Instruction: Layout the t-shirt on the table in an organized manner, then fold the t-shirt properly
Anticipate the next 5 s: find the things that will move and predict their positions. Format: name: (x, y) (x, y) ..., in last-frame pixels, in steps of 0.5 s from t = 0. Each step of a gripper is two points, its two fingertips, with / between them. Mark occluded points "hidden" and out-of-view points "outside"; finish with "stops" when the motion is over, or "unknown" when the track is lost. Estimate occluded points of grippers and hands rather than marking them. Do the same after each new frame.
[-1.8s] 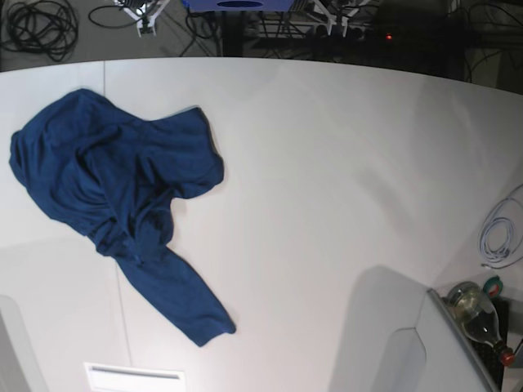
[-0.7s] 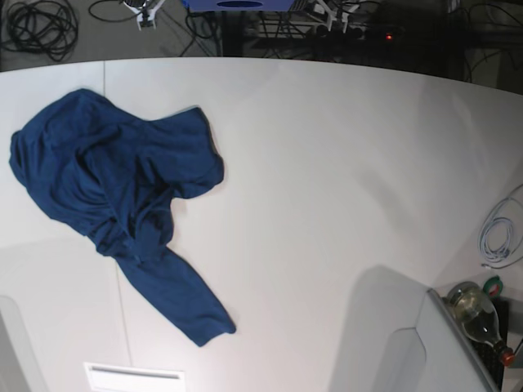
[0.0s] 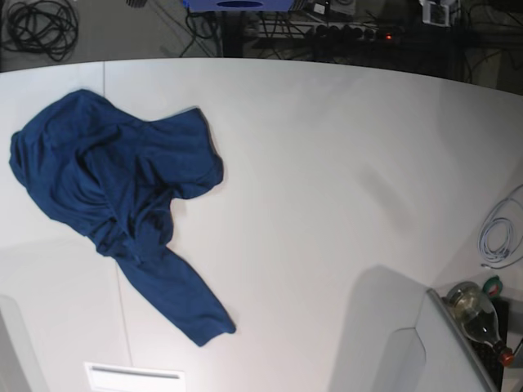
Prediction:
blue t-shirt: (121, 196) (121, 196) (121, 196) (128, 198) (160, 193) (178, 189) (178, 189) (180, 189) (185, 194) (190, 203) (202, 212)
robot's left gripper: (416, 39)/(416, 39) (319, 169)/(319, 169) (213, 183)/(205, 181) (213, 172)/(213, 172) (306, 170)/(306, 170) (334, 198)/(333, 198) (294, 157)/(293, 157) (301, 168)/(301, 168) (320, 178)/(319, 178) (325, 244)/(325, 244) (160, 184)/(160, 184)
robot's right gripper: outside (15, 169)/outside (25, 211)/(2, 208) (42, 212)/(41, 212) (29, 195)/(28, 195) (76, 206)/(50, 212) (125, 241)/(101, 251) (134, 246)/(109, 256) (98, 261)/(97, 261) (91, 281)/(90, 282) (91, 305)/(90, 306)

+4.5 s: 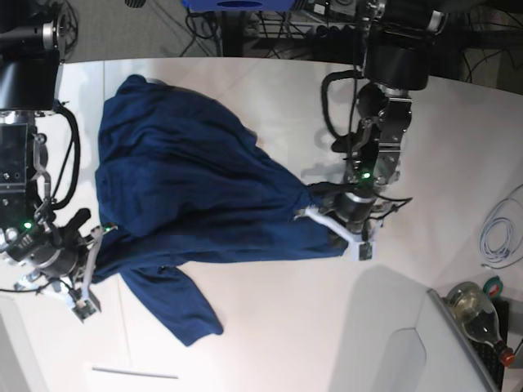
blue t-shirt: (190, 203) (202, 212) (213, 220) (225, 229) (225, 228) (226, 227) (225, 225) (223, 223) (212, 226) (207, 225) (202, 218)
robot's left gripper: (325, 244)/(325, 244) (160, 184)/(160, 184) (234, 147)/(234, 146) (351, 230)/(350, 230) (315, 185)/(314, 185) (397, 190)/(397, 190) (194, 194)/(194, 194) (238, 150)/(238, 150) (313, 172)/(313, 171) (321, 153)/(321, 153) (332, 138)/(332, 138)
robot's right gripper: (91, 281)/(90, 282) (91, 305)/(90, 306) (75, 293)/(74, 294) (58, 274)/(57, 274) (60, 294)/(59, 294) (70, 338)/(69, 338) (66, 318)/(65, 319) (31, 294)/(30, 294) (31, 217)/(30, 217) (65, 209)/(30, 214) (137, 176)/(111, 180)

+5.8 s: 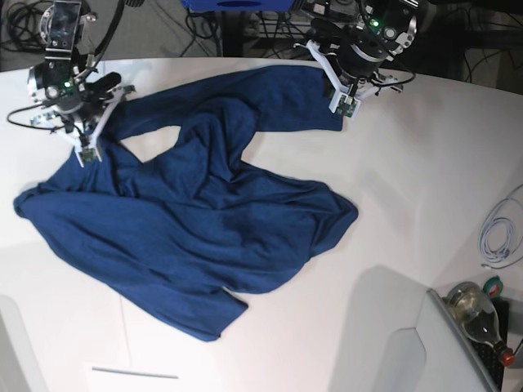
blue t-shirt: (194, 206) (193, 206) (193, 206) (190, 210) (182, 230) (190, 238) (188, 239) (188, 239) (190, 237) (195, 231) (200, 230)
robot's left gripper: (328, 95)/(328, 95) (347, 105)/(318, 92) (346, 106)/(314, 93) (323, 116)/(322, 115) (231, 285)/(230, 284) (266, 314)/(251, 316) (346, 241)/(296, 246) (455, 124)/(410, 135) (456, 119)/(411, 129) (421, 161)/(371, 166) (230, 166)/(230, 166)
robot's right gripper: (97, 128)/(96, 128) (98, 129)/(96, 129) (99, 128)/(97, 129) (89, 128)/(87, 128) (46, 176)/(44, 176) (64, 231)/(43, 236) (153, 183)/(126, 201) (218, 197)/(192, 215) (253, 169)/(252, 170) (235, 155)/(212, 178) (48, 205)/(25, 205)

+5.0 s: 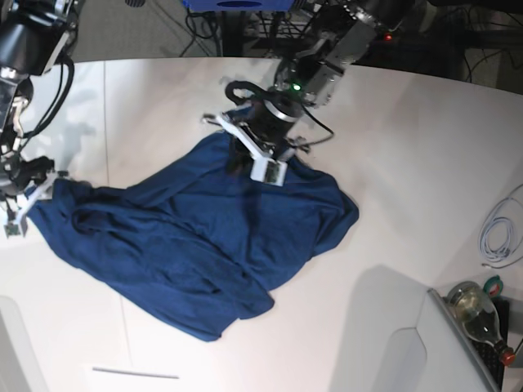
blue t-shirt: (200, 230) (205, 216) (210, 212) (215, 208) (221, 203) (221, 203) (221, 203) (221, 202) (225, 199) (228, 199) (226, 203)
robot's left gripper: (230, 166)/(230, 166) (310, 115)/(310, 115) (329, 142)/(329, 142) (374, 118)/(347, 118) (380, 148)/(348, 151) (370, 161)/(339, 165) (387, 152)/(357, 158) (385, 140)/(384, 140) (400, 83)/(400, 83) (419, 97)/(418, 97) (425, 155)/(425, 155)
robot's right gripper: (48, 205)/(25, 205) (33, 187)/(30, 186) (41, 180)/(34, 180) (44, 173)/(20, 172) (56, 161)/(33, 161) (58, 156)/(35, 157) (58, 160)/(35, 161) (61, 158)/(38, 159) (69, 168)/(59, 168) (61, 186)/(57, 186) (79, 209)/(76, 208)

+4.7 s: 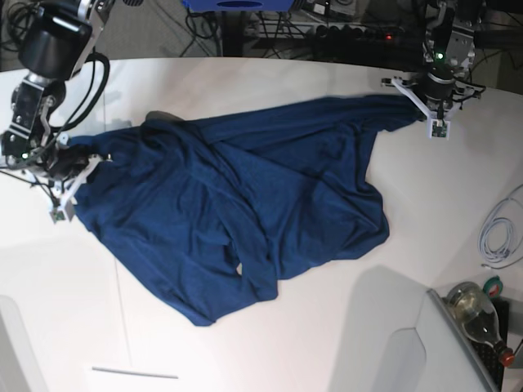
blue t-shirt: (229, 199) (224, 205) (218, 211) (213, 216) (212, 215) (211, 214) (205, 215) (202, 225) (200, 336) (191, 299) (184, 254)
robot's left gripper: (424, 115)/(423, 115) (399, 200)/(399, 200) (410, 193)/(410, 193) (403, 119)/(402, 119) (404, 111)/(404, 111) (404, 114)/(404, 114) (414, 151)/(413, 151) (381, 295)/(381, 295) outside (379, 387)/(378, 387) (384, 165)/(384, 165)
robot's right gripper: (89, 183)/(85, 183) (65, 226)/(62, 224) (37, 208)/(33, 207) (55, 185)/(50, 185) (57, 189)/(33, 170) (67, 186)/(53, 169) (10, 160)/(10, 159) (22, 274)/(21, 273) outside outside (41, 166)/(40, 166)

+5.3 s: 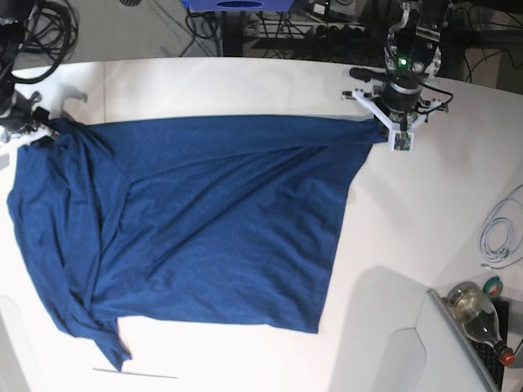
blue t-shirt: (181, 222) (179, 212) (178, 211) (178, 211) (178, 211) (180, 209) (183, 203) (183, 203) (183, 204) (187, 203) (195, 200)
robot's left gripper: (385, 130)/(385, 130) (386, 121)/(386, 121) (386, 109)/(380, 109) (426, 142)/(392, 141) (349, 197)/(349, 197) (372, 193)/(372, 193) (365, 214)/(365, 214) (360, 213)/(360, 213) (362, 213)/(362, 213) (367, 211)/(367, 211) (376, 211)/(376, 211)
robot's right gripper: (44, 145)/(43, 144) (24, 132)/(23, 131) (28, 139)/(11, 130) outside (24, 162)/(23, 161) (8, 147)/(8, 147) (6, 180)/(3, 179) (75, 196)/(50, 193) (84, 187)/(70, 185) (74, 181)/(73, 181) (69, 105)/(68, 105)

